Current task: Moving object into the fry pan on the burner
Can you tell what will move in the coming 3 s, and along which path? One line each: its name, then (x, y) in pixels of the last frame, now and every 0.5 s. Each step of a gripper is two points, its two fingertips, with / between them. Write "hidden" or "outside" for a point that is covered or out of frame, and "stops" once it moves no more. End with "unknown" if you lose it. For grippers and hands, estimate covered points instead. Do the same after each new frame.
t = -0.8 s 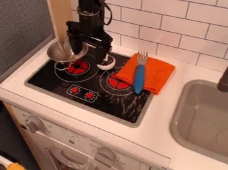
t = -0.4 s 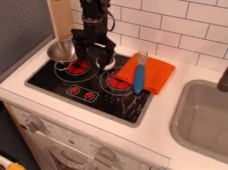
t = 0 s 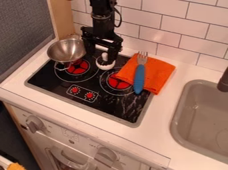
white and brown toy mushroom: (106, 62) (104, 63) (104, 63) (98, 49) (79, 30) (72, 46) (67, 52)
black robot gripper: (90, 55)/(111, 64) (93, 57)/(115, 64) (96, 58)/(114, 63) (90, 45)/(106, 49) (71, 26)/(87, 30) (63, 34)/(82, 38) (63, 39)/(83, 44)

